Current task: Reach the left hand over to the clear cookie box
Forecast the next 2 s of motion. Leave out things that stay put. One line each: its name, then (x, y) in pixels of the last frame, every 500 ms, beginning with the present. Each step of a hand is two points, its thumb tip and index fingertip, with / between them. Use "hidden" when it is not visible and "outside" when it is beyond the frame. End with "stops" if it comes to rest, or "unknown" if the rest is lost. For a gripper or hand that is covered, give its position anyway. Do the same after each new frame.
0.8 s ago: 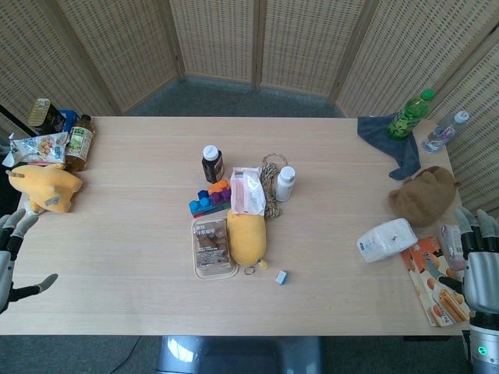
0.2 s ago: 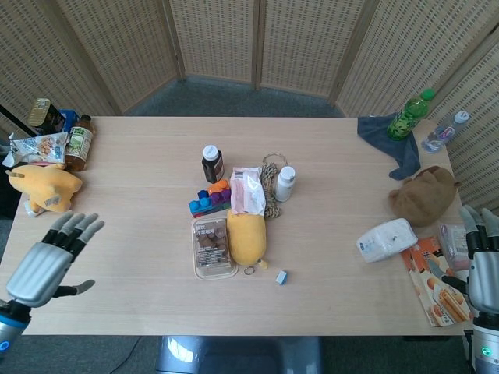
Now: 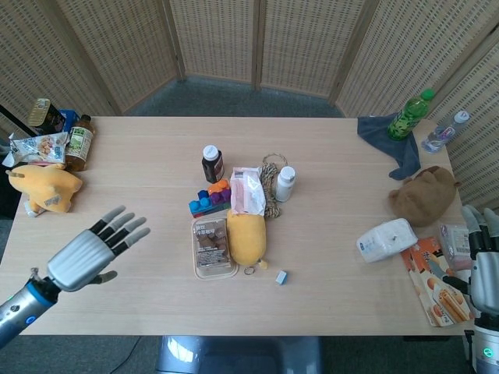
clear plastic cookie box: (214, 249) (214, 249) (214, 249) (196, 251) (190, 252)
left robot hand: (116, 273)/(150, 231) (177, 255)/(205, 240) (215, 259)/(232, 247) (224, 268)/(229, 254) (224, 250)/(229, 241)
right robot hand: (430, 261)/(464, 207) (430, 261)/(466, 208) (435, 260)/(474, 206) (436, 260)/(476, 206) (433, 261)/(472, 207)

